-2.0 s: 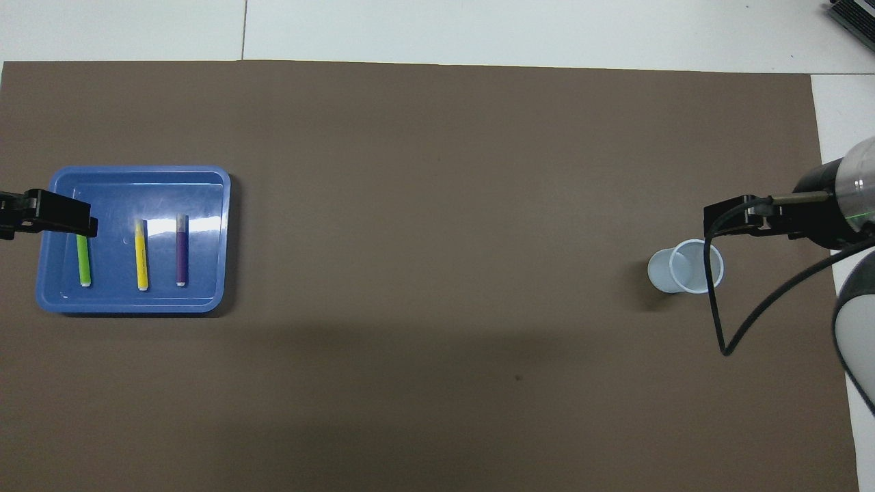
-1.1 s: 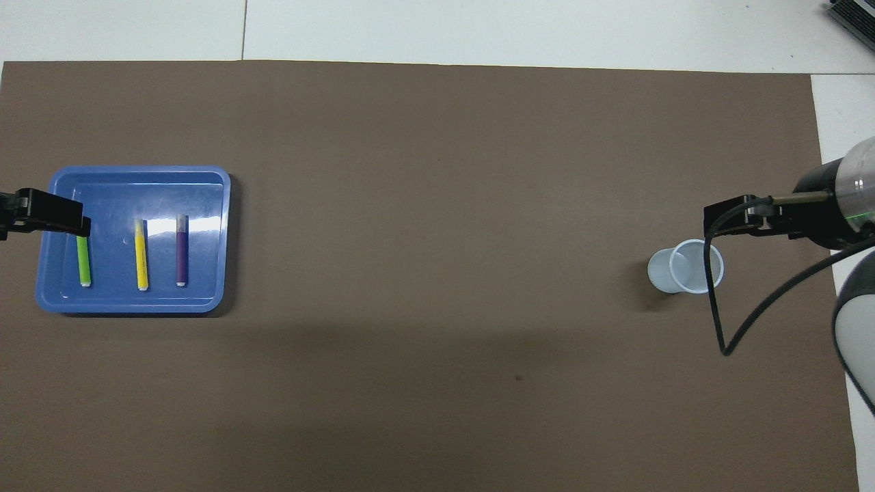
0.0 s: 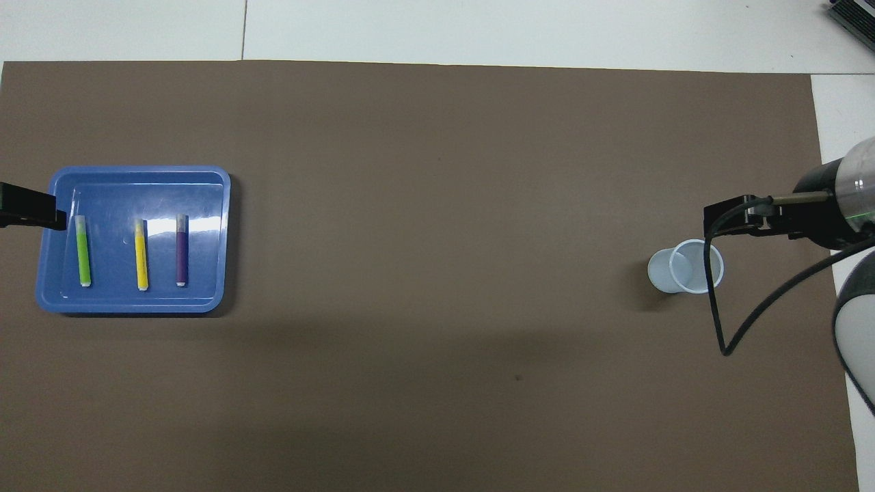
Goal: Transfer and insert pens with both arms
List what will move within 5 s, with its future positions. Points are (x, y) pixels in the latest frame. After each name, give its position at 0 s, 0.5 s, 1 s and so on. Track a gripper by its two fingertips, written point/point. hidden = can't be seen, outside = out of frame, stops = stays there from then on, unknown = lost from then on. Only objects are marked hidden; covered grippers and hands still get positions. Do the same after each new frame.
robot's left gripper: (56, 220)/outside (81, 222)/(9, 231) (110, 226)/(45, 233) (136, 229)/(75, 236) (152, 225)/(98, 231) (165, 226)/(116, 231) (180, 233)/(129, 238) (192, 244)/(144, 249) (200, 243)/(157, 248) (194, 242)/(167, 245) (188, 244)/(182, 244)

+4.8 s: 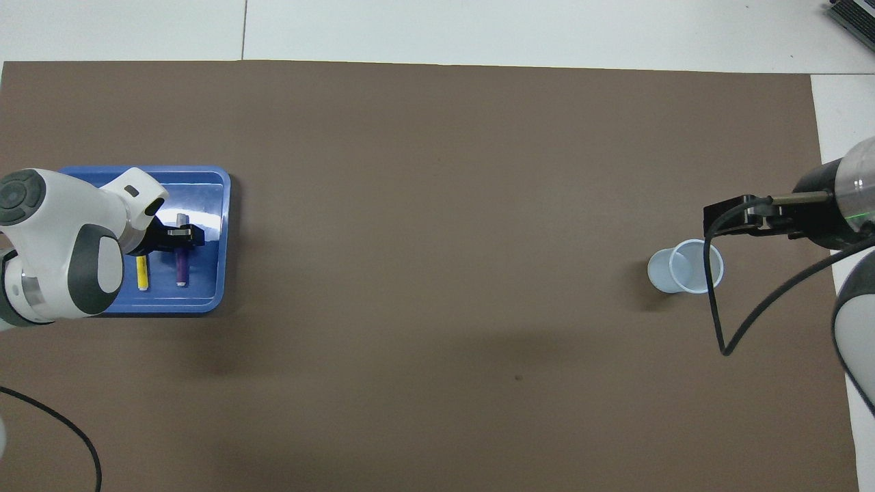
purple pen: (182, 250) (183, 250) (179, 251) (178, 251) (181, 250) (185, 252) (177, 244) (161, 219) (164, 204) (199, 199) (243, 199)
robot's left gripper: (189, 243)/(179, 244) (187, 244)/(183, 244) (202, 240)/(166, 245) (201, 231)/(159, 237) (194, 235)/(172, 238) (188, 238)/(180, 239) (179, 229)/(171, 230) (159, 201)/(150, 205) (155, 186)/(148, 195) (177, 178)/(174, 189) (232, 186)/(230, 198)
robot's right gripper: (790, 229)/(711, 228) (790, 229)/(711, 228) (790, 229)/(711, 228) (791, 229)/(711, 228) (775, 228)/(697, 228) (714, 234)/(643, 235) (681, 222)/(612, 228) (620, 216)/(559, 202) (559, 211)/(512, 175) (463, 211)/(428, 160) (392, 225)/(364, 168)

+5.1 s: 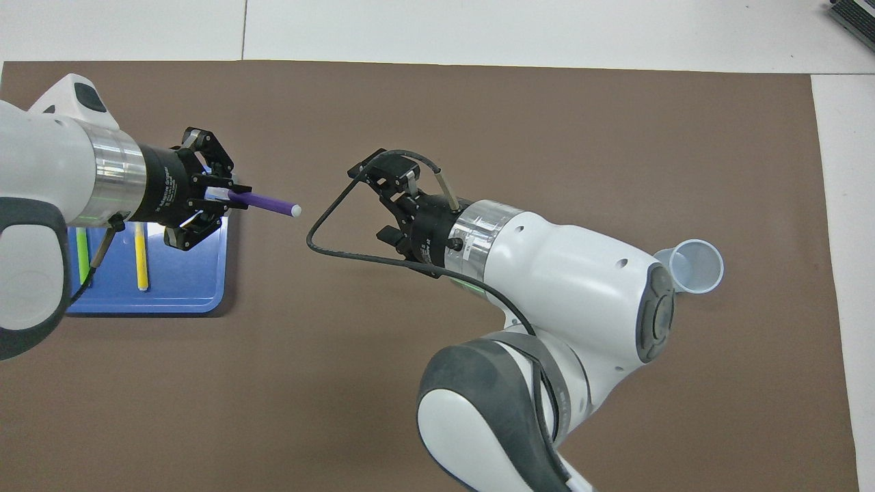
purple pen: (254, 201) (270, 207) (273, 209) (273, 210) (273, 211) (273, 212) (273, 212) (271, 209) (271, 207) (275, 205) (278, 202)
robot's left gripper: (242, 188)/(239, 200) (260, 196)/(258, 209) (263, 196)/(261, 209) (262, 197)/(261, 209) (263, 199)/(261, 211) (264, 200)/(262, 213) (264, 199)/(262, 211) (262, 196)/(261, 209) (262, 196)/(261, 209) (263, 195)/(261, 210) (264, 175)/(257, 235)
robot's right gripper: (382, 229)/(356, 171) (346, 243)/(322, 184) (330, 250)/(307, 195) (323, 241)/(302, 191) (316, 230)/(298, 186) (309, 220)/(296, 188) (306, 216)/(297, 194) (304, 212)/(299, 200) (304, 212)/(299, 200) (305, 211)/(300, 199) (310, 204)/(305, 192)

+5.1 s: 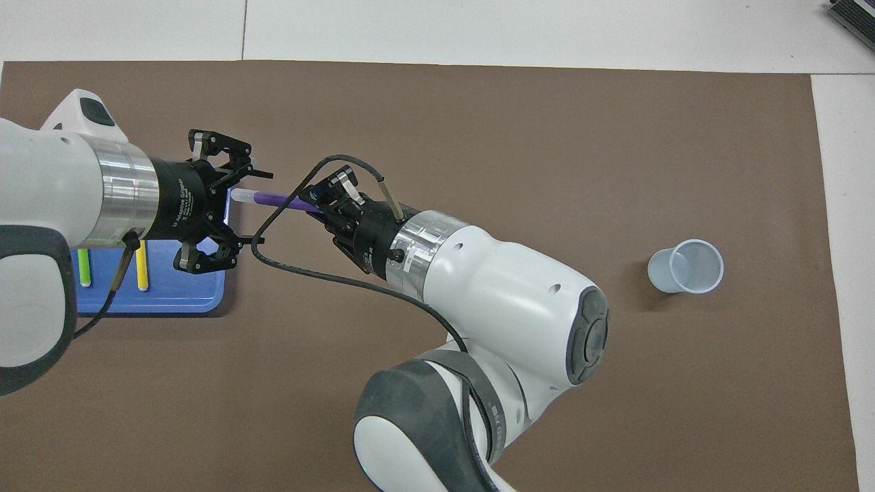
purple pen: (279, 201) (307, 229) (403, 260) hidden hidden hidden (685, 266) (684, 260) (684, 260) (684, 260) hidden
robot's left gripper: (264, 175)/(257, 235) (261, 178)/(252, 237) (225, 216)/(192, 261) (163, 248)/(125, 273) (122, 266)/(78, 279) (111, 259)/(65, 269) (121, 243)/(82, 251) (126, 237)/(88, 244) (134, 234)/(99, 240) (145, 236)/(111, 242) (155, 245)/(123, 252)
robot's right gripper: (311, 205)/(305, 193) (332, 225)/(324, 217) (452, 256)/(440, 255) (660, 247)/(649, 253) (714, 230)/(705, 238) (703, 233)/(691, 242) (725, 217)/(678, 253) (714, 177)/(657, 202) (670, 163)/(612, 182) (606, 191)/(549, 195) (531, 223)/(481, 201)

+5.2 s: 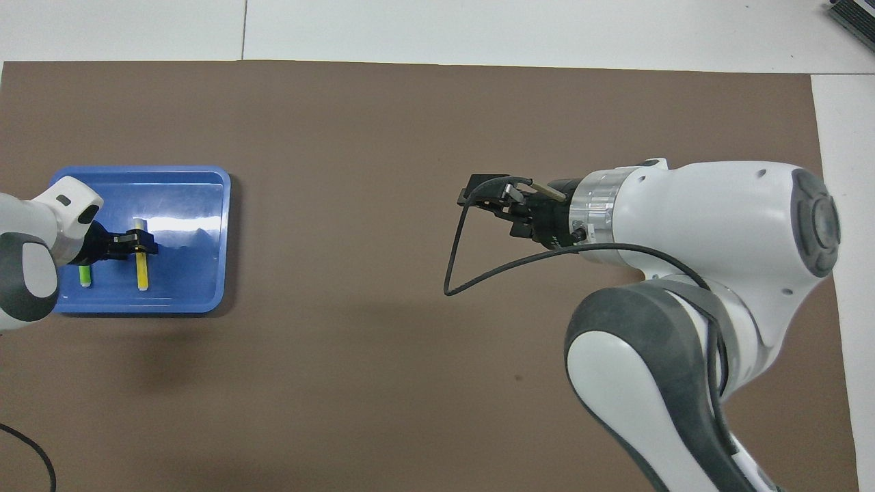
yellow pen: (141, 254) (141, 254) (144, 254) (142, 250) (143, 237) (152, 217) (166, 201) (195, 200) (225, 213) (251, 230) (268, 242)
robot's left gripper: (152, 247)/(123, 253) (149, 248)/(131, 252) (147, 248)/(138, 249) (144, 245)/(135, 248) (149, 224)/(140, 228) (154, 205)/(147, 213) (163, 188)/(160, 199) (196, 188)/(194, 201) (226, 204)/(226, 218) (250, 224)/(251, 238) (267, 234)/(267, 248)
robot's right gripper: (509, 227)/(460, 197) (465, 235)/(419, 196) (440, 249)/(391, 214) (438, 248)/(389, 213) (438, 247)/(389, 211) (433, 250)/(387, 211) (433, 250)/(387, 211) (433, 250)/(386, 211) (415, 249)/(369, 207) (371, 260)/(325, 216) (339, 264)/(293, 217)

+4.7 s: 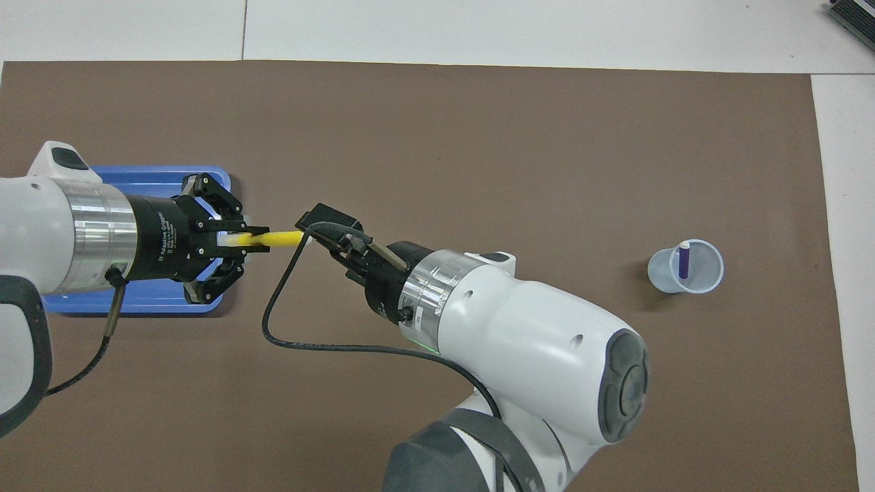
yellow pen: (265, 239) (271, 245) (273, 247) (273, 247) (273, 248) (274, 251) (276, 253) (276, 253) (277, 254) (359, 271) (442, 277)
robot's left gripper: (261, 230)/(261, 244) (268, 235)/(269, 249) (271, 237)/(271, 252) (271, 238)/(271, 252) (270, 238)/(271, 253) (271, 241)/(272, 256) (272, 244)/(273, 258) (272, 244)/(273, 258) (269, 230)/(270, 272) (267, 231)/(260, 286) (197, 259)/(171, 302)
robot's right gripper: (350, 267)/(304, 222) (320, 269)/(273, 224) (301, 261)/(263, 225) (301, 253)/(269, 222) (293, 254)/(273, 235) (299, 255)/(283, 241) (295, 253)/(285, 244) (295, 253)/(285, 244) (296, 253)/(286, 245) (363, 267)/(351, 262) (490, 261)/(478, 264)

